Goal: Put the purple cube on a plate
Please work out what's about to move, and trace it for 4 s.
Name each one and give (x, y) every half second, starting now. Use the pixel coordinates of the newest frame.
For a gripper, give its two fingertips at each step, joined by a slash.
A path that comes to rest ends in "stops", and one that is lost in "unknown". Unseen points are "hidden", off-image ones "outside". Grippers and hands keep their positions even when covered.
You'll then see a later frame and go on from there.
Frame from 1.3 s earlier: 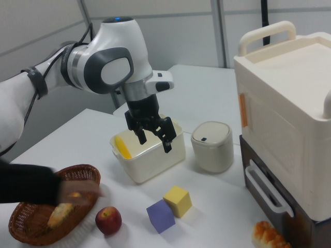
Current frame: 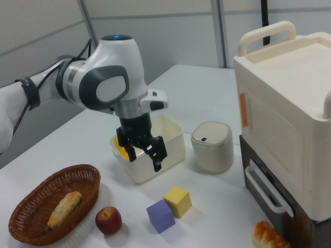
purple cube: (161, 216) (161, 216) (161, 215) (164, 211) (167, 206) (182, 212) (191, 216) hidden hidden
gripper: (158, 170)/(135, 161) (155, 200)/(137, 186) (161, 216)/(146, 202) (164, 220)/(154, 210) (166, 207)/(155, 198) (193, 228)/(178, 217) (198, 238)/(181, 228) outside outside

